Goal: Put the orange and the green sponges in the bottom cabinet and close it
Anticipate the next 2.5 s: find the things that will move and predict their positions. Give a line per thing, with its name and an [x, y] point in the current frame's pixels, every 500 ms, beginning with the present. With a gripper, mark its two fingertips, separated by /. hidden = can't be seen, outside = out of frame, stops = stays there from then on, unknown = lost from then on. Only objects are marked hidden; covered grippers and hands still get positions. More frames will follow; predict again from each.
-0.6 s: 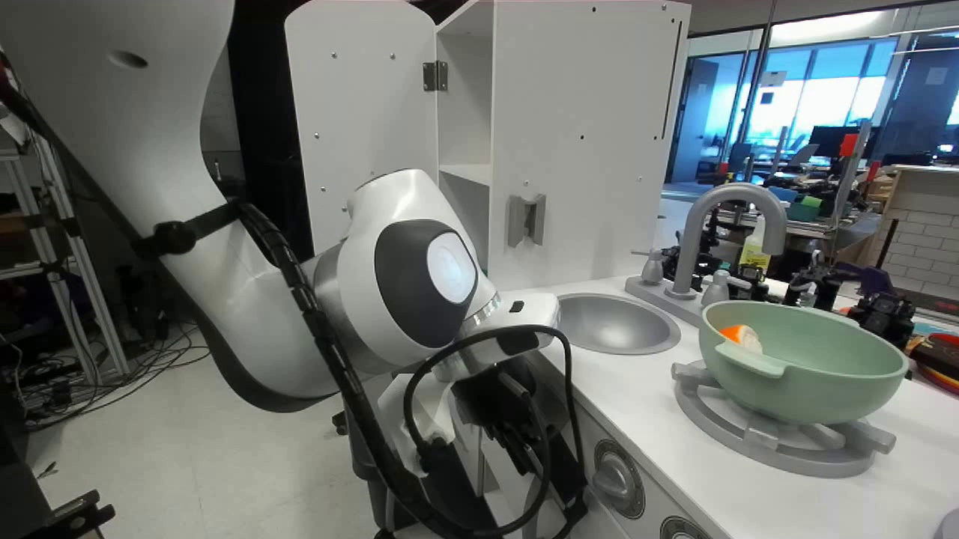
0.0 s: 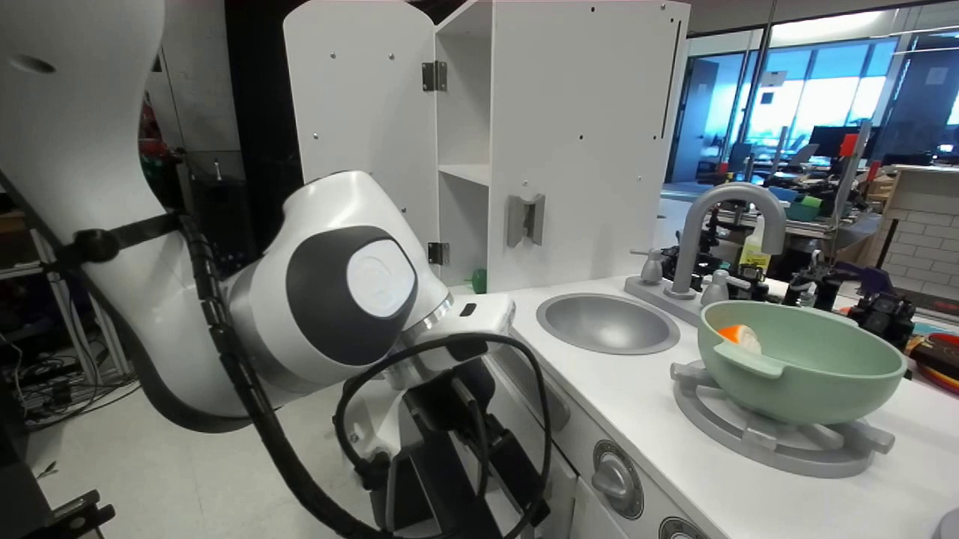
gripper: [539, 512]/[498, 468] [499, 463]/[447, 433] [467, 385]/[390, 375] [394, 249]/[295, 252] [197, 20]/[76, 47] [118, 53]/[8, 73]

